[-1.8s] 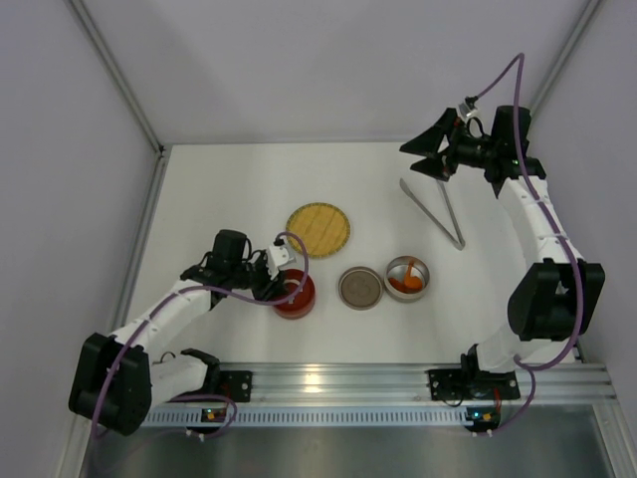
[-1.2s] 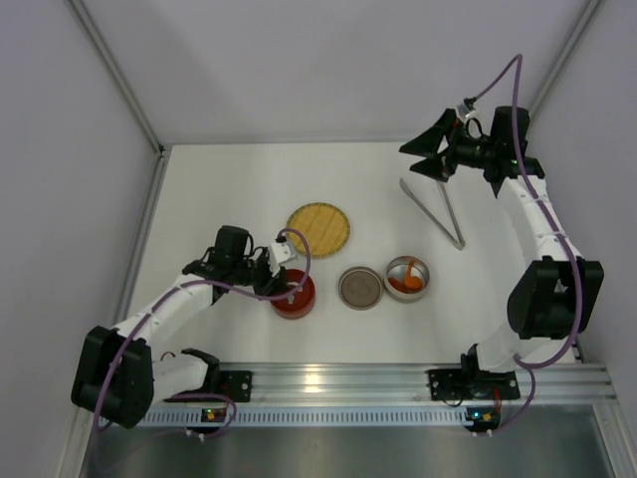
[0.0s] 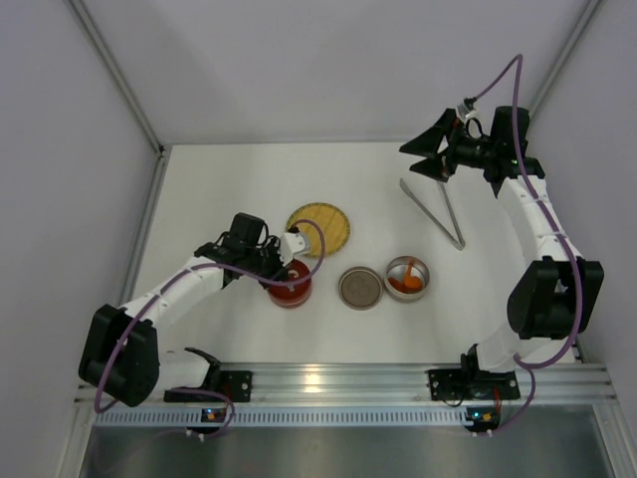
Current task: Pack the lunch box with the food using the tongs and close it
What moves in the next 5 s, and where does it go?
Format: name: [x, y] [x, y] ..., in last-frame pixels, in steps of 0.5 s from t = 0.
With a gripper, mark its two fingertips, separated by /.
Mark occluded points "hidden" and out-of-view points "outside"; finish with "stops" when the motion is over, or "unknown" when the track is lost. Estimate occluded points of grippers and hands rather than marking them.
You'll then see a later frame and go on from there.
red round lid: [289, 280] [286, 279] [294, 287] [278, 306] [275, 313] stops
reddish lunch box container: [290, 285] [288, 285] [295, 292] [279, 311] [276, 318] stops
robot's left gripper: [288, 276]/[288, 277] [285, 279]/[285, 280] [291, 288]/[291, 289] [283, 294]/[274, 306] [283, 293]/[270, 312] [294, 267]/[288, 289] [283, 239]/[293, 252] [261, 235]/[274, 242] [254, 236]/[267, 241] stops
robot's right gripper: [401, 149]/[410, 167] [401, 149]/[410, 167] [403, 149]/[413, 167] [403, 149]/[413, 167] [403, 149]/[413, 167] [403, 152]/[414, 169] [384, 223]/[397, 208] [375, 297]/[376, 283] [367, 305]/[367, 291] [365, 311]/[365, 301] [359, 306]/[359, 305]

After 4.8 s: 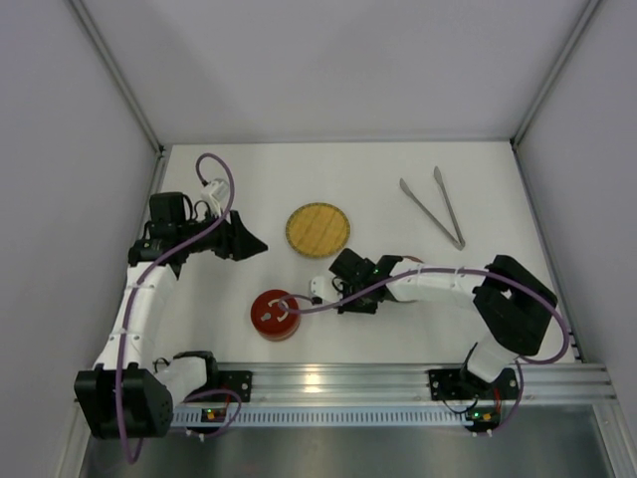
brown round lid: hidden [357, 218] [344, 228] [345, 254] [344, 261] [343, 261] [344, 271] [338, 241] [328, 204] [326, 183] [330, 182]
robot's left gripper: [254, 241]/[267, 246] [259, 233]/[269, 241] [286, 216]/[292, 237] [309, 226]/[305, 261] [318, 233]/[311, 265] [332, 237]/[325, 267] [336, 257]/[332, 270] [325, 244]/[327, 253] [301, 186]/[306, 194] [314, 190]/[320, 196] [318, 191]/[324, 197]
robot's right gripper: [359, 307]/[359, 306] [354, 243]/[354, 242] [348, 248]/[348, 248] [353, 271]/[353, 271] [353, 276]/[352, 275] [351, 276]/[351, 275] [352, 278]/[352, 278] [380, 222]/[389, 194] [384, 202]/[400, 164] [349, 224]/[359, 177] [339, 222]/[350, 176]

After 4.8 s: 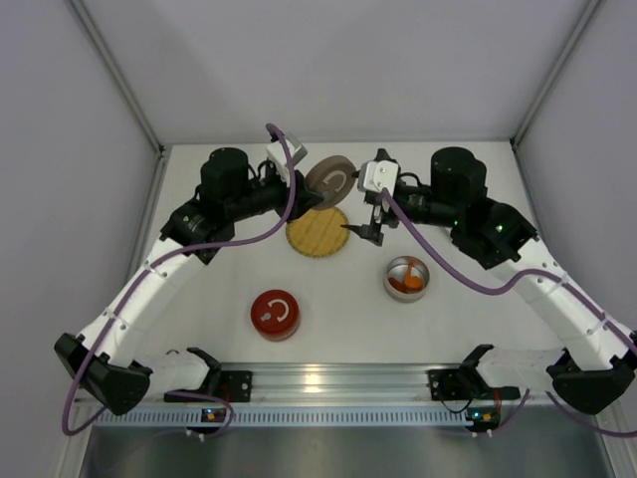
brown round lid: [329, 182] [330, 183] [331, 183] [331, 185] [336, 184] [338, 177] [336, 164] [342, 169] [344, 176] [345, 179] [345, 183]
robot's left gripper: [317, 190]/[323, 196] [320, 191]/[325, 197] [320, 191]/[326, 198] [321, 193]/[326, 200] [324, 193]/[329, 199] [326, 188]/[331, 193] [330, 175]/[334, 177] [335, 180]/[338, 182] [337, 187]/[340, 188] [339, 190]/[341, 191] [339, 194]/[342, 195]
robot's right gripper: [341, 224]/[351, 176] [337, 219]/[351, 174] [335, 218]/[349, 173] [334, 221]/[346, 178] [339, 223]/[342, 201] [346, 226]/[352, 201] [345, 214]/[360, 175] [341, 197]/[353, 165] [342, 184]/[346, 171] [344, 177]/[347, 169] [341, 183]/[342, 179]

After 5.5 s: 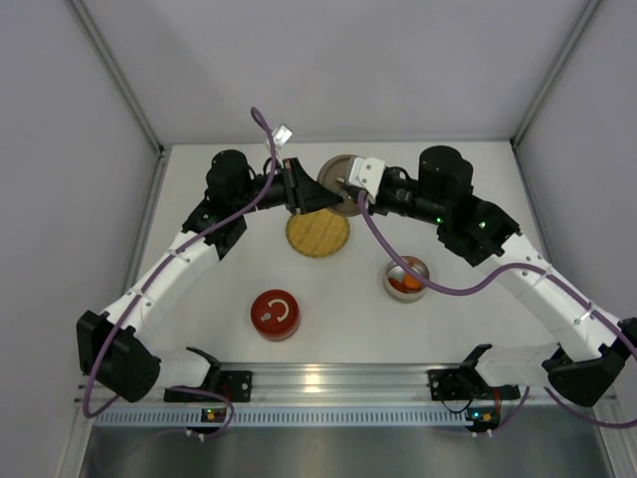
brown round lid: [345, 185] [382, 196] [405, 243] [409, 273] [409, 270] [409, 270] [408, 274] [408, 276] [408, 274] [397, 278] [380, 289]
beige steel lunch box container: [407, 279] [407, 279] [407, 279] [407, 279] [407, 279] [407, 279] [407, 279] [407, 279] [407, 277] [396, 281] [379, 293]
robot's left gripper: [340, 196]/[342, 197] [317, 190]/[327, 191] [271, 194]/[284, 194] [271, 203]/[285, 203] [273, 207]/[286, 205] [274, 210]/[287, 208] stops
robot's right gripper: [341, 185]/[343, 180] [372, 182]/[373, 181] [401, 257]/[401, 256] [403, 271]/[403, 270] [404, 267]/[404, 266] [404, 266]/[404, 265] [404, 273]/[404, 272] [403, 272]/[403, 271] [403, 269]/[404, 268] [394, 268]/[394, 268] [371, 287]/[371, 286]

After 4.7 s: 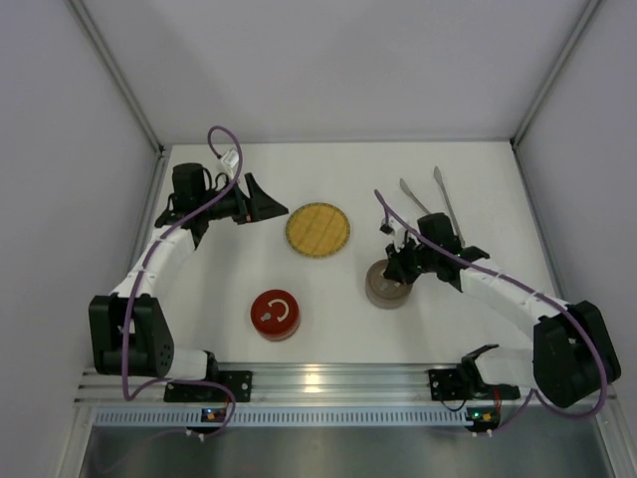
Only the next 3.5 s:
brown round lid: [389, 282] [374, 295] [366, 301] stops
beige steel lunch box container: [388, 285] [373, 298] [366, 305] stops
robot's left gripper: [273, 212]/[287, 209] [273, 213]/[287, 210] [273, 216]/[287, 213] [271, 223]/[286, 225] [268, 232]/[284, 238] [269, 236]/[284, 241] [254, 239]/[276, 243] [226, 253]/[255, 261]
robot's right gripper: [385, 274]/[385, 273] [367, 291]/[367, 291] [358, 296]/[363, 291] [353, 273]/[362, 261] [359, 299]/[359, 298] [371, 290]/[372, 289] [373, 262]/[383, 242] [424, 257]/[450, 250]

